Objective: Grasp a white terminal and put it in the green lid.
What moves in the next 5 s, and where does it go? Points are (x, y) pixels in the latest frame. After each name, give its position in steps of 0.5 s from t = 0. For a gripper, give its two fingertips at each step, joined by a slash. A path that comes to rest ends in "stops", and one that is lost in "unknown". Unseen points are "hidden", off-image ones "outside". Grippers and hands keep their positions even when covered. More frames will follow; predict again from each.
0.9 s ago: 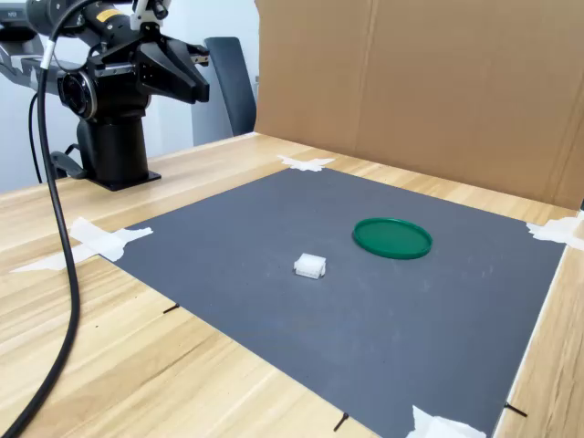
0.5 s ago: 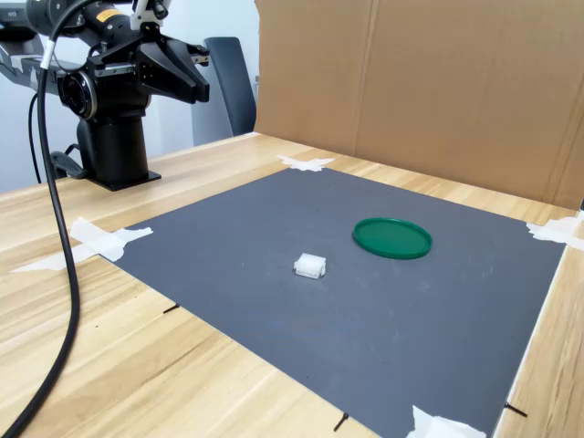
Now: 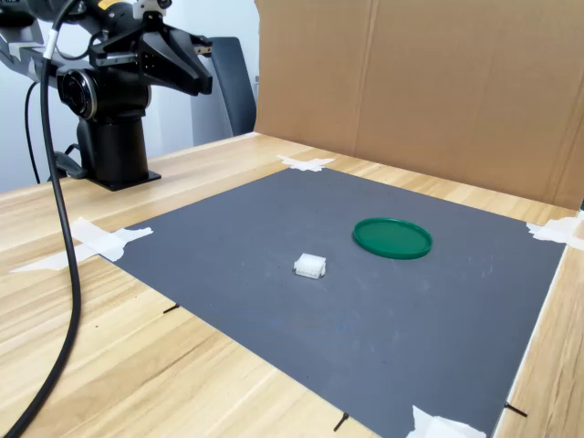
white terminal block: (309, 266) (309, 266) (309, 266) (309, 266) (309, 266) (309, 266) (309, 266) (309, 264) (326, 222) (363, 174) (380, 199)
black robot gripper: (196, 91)/(208, 89) (220, 99)/(233, 97) (228, 116)/(247, 115) (278, 155)/(291, 149) (299, 207)/(306, 193) (306, 243)/(309, 225) (309, 268)/(311, 246) (310, 278)/(312, 260) (327, 231)/(327, 221) (366, 182)/(362, 175) (386, 197)/(379, 189)

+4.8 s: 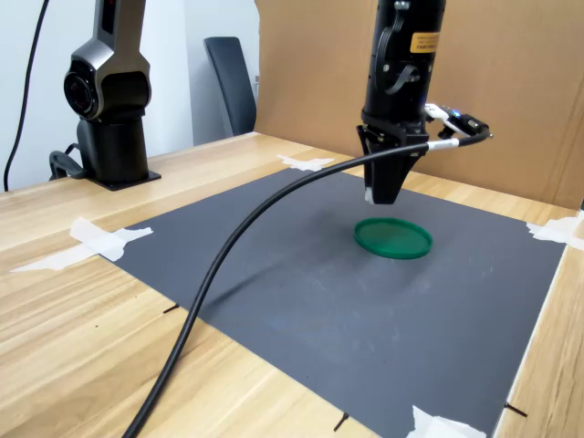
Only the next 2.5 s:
white terminal block: (380, 193) (381, 207) (382, 222) (383, 230) stops
black robot gripper: (384, 203)/(377, 194) (389, 189)/(381, 181) (394, 175)/(386, 168) (385, 130)/(377, 127) (337, 51)/(333, 50) (241, 17)/(245, 17)

